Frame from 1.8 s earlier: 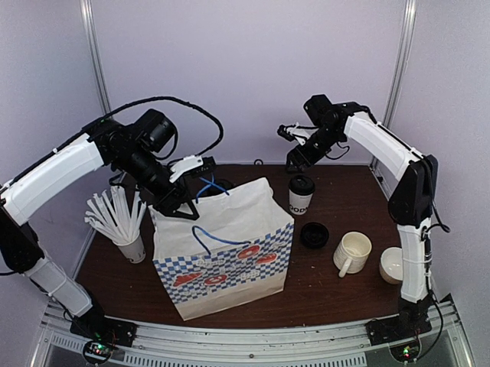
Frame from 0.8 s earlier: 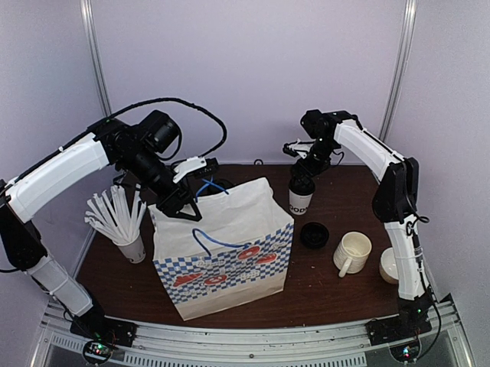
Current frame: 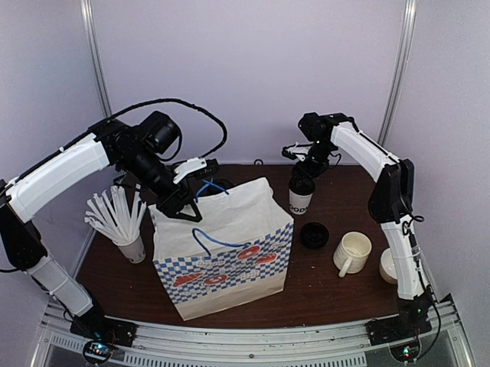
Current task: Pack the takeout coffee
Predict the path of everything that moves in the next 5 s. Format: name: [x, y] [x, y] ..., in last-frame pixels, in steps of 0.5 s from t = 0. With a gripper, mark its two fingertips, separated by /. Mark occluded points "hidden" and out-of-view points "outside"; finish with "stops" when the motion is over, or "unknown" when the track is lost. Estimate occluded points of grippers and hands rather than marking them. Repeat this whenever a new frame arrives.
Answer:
blue checkered paper bag: [223, 249] [227, 245] [241, 238] [259, 228] [261, 222] [263, 223] [267, 225] [271, 228] [274, 243] [278, 251] [279, 261]
lidded coffee cup marked GOOD: [301, 195] [313, 164] [318, 140] [306, 145] [295, 174] [293, 201] [298, 220] [302, 239] [303, 260] hidden hidden
brown cardboard cup carrier: hidden hidden hidden hidden hidden hidden hidden [271, 248] [264, 258] [262, 264] [262, 266]
robot's left gripper: [197, 209]/[200, 220] [214, 206]/[215, 210] [240, 193]/[240, 193] [253, 178]/[253, 178] [253, 175]/[256, 183] [216, 149]/[226, 177] [202, 155]/[219, 178] [217, 146]/[229, 167] [218, 129]/[230, 149] [234, 174]/[244, 189] [245, 200]/[249, 217]
robot's right gripper: [298, 188]/[310, 179] [310, 167]/[323, 156] [329, 136]/[339, 121] [328, 136]/[329, 120] [309, 174]/[307, 152] [292, 190]/[290, 167] [287, 213]/[280, 187] [312, 257]/[296, 229] [317, 269]/[299, 243] [327, 275]/[307, 250] [317, 273]/[299, 248]

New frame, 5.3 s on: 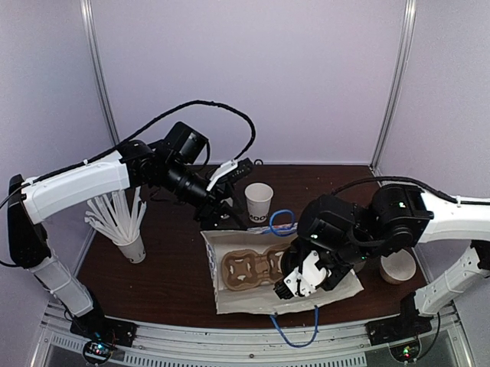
blue checkered paper bag: [280, 269] [280, 260] [280, 259] [280, 257] [280, 255] [278, 253] [276, 250] [276, 252] [276, 255] [275, 256] [270, 243]
lidded coffee cup marked GOOD: [296, 262] [283, 256] [281, 254] [283, 249] [283, 247] [284, 249] [285, 251] [284, 253] [282, 255] [281, 255] hidden
brown cardboard cup carrier: [262, 267] [260, 263] [260, 262] [260, 260] [260, 258] [260, 258] [260, 258] [260, 259] [259, 260] [258, 260] [255, 254]
robot's left gripper: [245, 212]/[246, 231] [246, 218]/[245, 237] [242, 213]/[245, 235] [225, 178]/[221, 212] [264, 209]/[260, 233] [277, 215]/[276, 228] [282, 221]/[282, 224] [285, 224]/[285, 225] [287, 226]/[287, 227] [286, 228]/[286, 228] [276, 208]/[274, 227]
robot's right gripper: [310, 275]/[293, 249] [297, 270]/[282, 245] [293, 266]/[279, 240] [296, 262]/[282, 235] [295, 261]/[282, 234] [294, 260]/[281, 234] [295, 265]/[282, 239] [300, 274]/[286, 251] [294, 269]/[281, 246] [294, 270]/[280, 247] [289, 259]/[277, 235]

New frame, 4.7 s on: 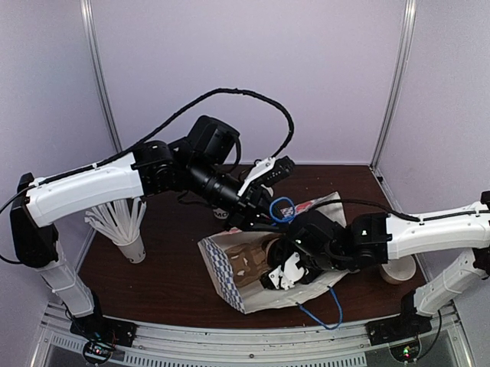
blue checkered paper bag: [274, 254] [267, 232] [264, 227] [263, 222] [262, 221] [263, 222] [265, 222] [267, 225] stops
brown cardboard cup carrier: [258, 259] [253, 250] hidden hidden hidden hidden hidden hidden hidden hidden hidden
robot's left gripper: [287, 226]/[286, 230] [254, 186]/[255, 211] [233, 168]/[239, 195] [234, 169]/[239, 196] [233, 168]/[239, 195] [232, 167]/[238, 193] [230, 165]/[237, 190] [222, 159]/[232, 184] [209, 141]/[221, 160] [186, 137]/[202, 145] [204, 160]/[218, 170]
robot's right gripper: [292, 266]/[280, 243] [283, 252]/[274, 228] [279, 247]/[272, 226] [281, 243]/[277, 224] [278, 246]/[277, 225] [284, 248]/[281, 227] [284, 247]/[282, 227] [290, 256]/[286, 229] [286, 233]/[282, 202] [305, 218]/[303, 189] [310, 210]/[309, 181]

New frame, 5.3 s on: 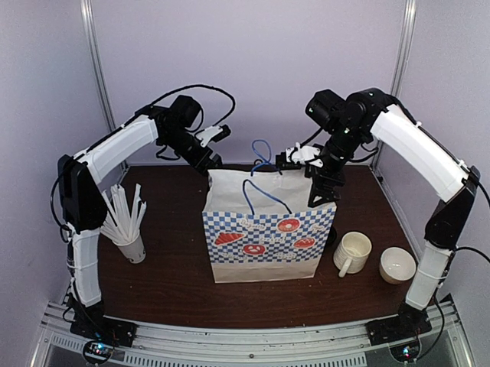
blue checkered paper bag: [268, 225] [268, 225] [268, 225] [270, 223] [274, 219] [277, 217] [280, 217] [281, 217] [281, 217] [278, 217] [276, 218]
lidded coffee cup marked MOOD: hidden hidden hidden hidden [220, 196] [220, 197] [220, 199] [220, 199] [220, 199] [219, 198] [206, 196]
robot's left gripper: [210, 165]/[224, 176] [214, 173]/[227, 186] [209, 163]/[223, 177] [209, 165]/[222, 178] [207, 162]/[220, 175] [207, 172]/[223, 186] [212, 177]/[227, 191] [213, 182]/[228, 195] [214, 182]/[228, 194] [214, 182]/[227, 193] [201, 165]/[215, 177]
robot's right gripper: [311, 206]/[308, 176] [312, 198]/[307, 168] [306, 187]/[309, 161] [302, 177]/[303, 167] [313, 170]/[313, 170] [317, 173]/[317, 173] [316, 174]/[316, 174] [316, 176]/[316, 175] [314, 177]/[314, 176] stops

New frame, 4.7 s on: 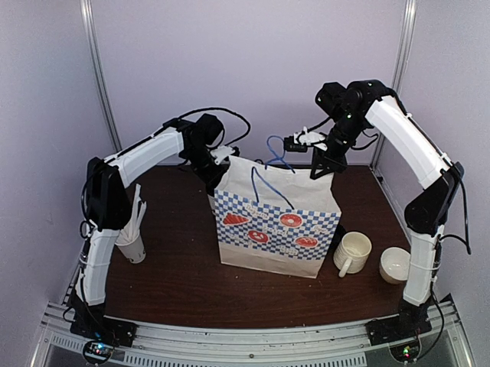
lidded coffee cup marked MOOD: [219, 198] [195, 195] [188, 243] [186, 254] [186, 256] [186, 259] [185, 261] [185, 261] [184, 258] [176, 229] [179, 170]
robot's left gripper: [213, 179]/[226, 191] [185, 174]/[199, 187] [179, 218]/[193, 233] [178, 229]/[193, 246] [171, 235]/[189, 257] [173, 235]/[187, 258] [176, 237]/[188, 260] [176, 240]/[188, 261] [176, 242]/[186, 260] [159, 212]/[172, 231] [151, 147]/[167, 164]
robot's right gripper: [313, 178]/[313, 177] [312, 180]/[312, 178] [312, 182]/[312, 176] [312, 182]/[312, 176] [311, 184]/[311, 177] [311, 187]/[310, 181] [311, 191]/[311, 185] [311, 192]/[311, 186] [311, 192]/[310, 187] [308, 189]/[307, 184] [300, 185]/[300, 184]

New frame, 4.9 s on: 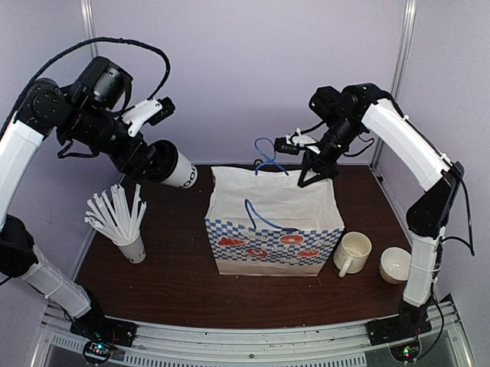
blue checkered paper bag: [273, 221] [275, 228] [276, 235] [279, 246] [282, 257] [283, 264] [283, 266] [282, 261] [281, 257] [276, 263] [271, 272]
lidded coffee cup marked GOOD: hidden hidden [290, 251] [291, 256] [293, 262] [294, 266] [294, 266] [294, 263] [293, 260] hidden hidden
lidded coffee cup marked MOOD: [173, 166] [220, 196] [247, 219] hidden hidden hidden hidden hidden hidden hidden hidden
brown cardboard cup carrier: hidden hidden [268, 253] [270, 256] [271, 259] [272, 261] [272, 261] [271, 260] [271, 258] [269, 260] [267, 264]
robot's left gripper: [148, 152]/[164, 170] [190, 155]/[199, 182] [226, 199]/[233, 234] [250, 227]/[254, 264] [250, 239]/[245, 274] [246, 241]/[238, 273] [248, 241]/[239, 272] [247, 238]/[240, 270] [242, 241]/[234, 272] [247, 250]/[237, 281] [255, 253]/[243, 282]
robot's right gripper: [301, 186]/[300, 185] [298, 192]/[298, 190] [309, 201]/[308, 190] [307, 221]/[304, 209] [311, 224]/[306, 209] [315, 229]/[309, 212] [313, 238]/[302, 216] [295, 244]/[285, 223] [278, 221]/[278, 219] [276, 222]/[275, 220] [281, 236]/[280, 233]

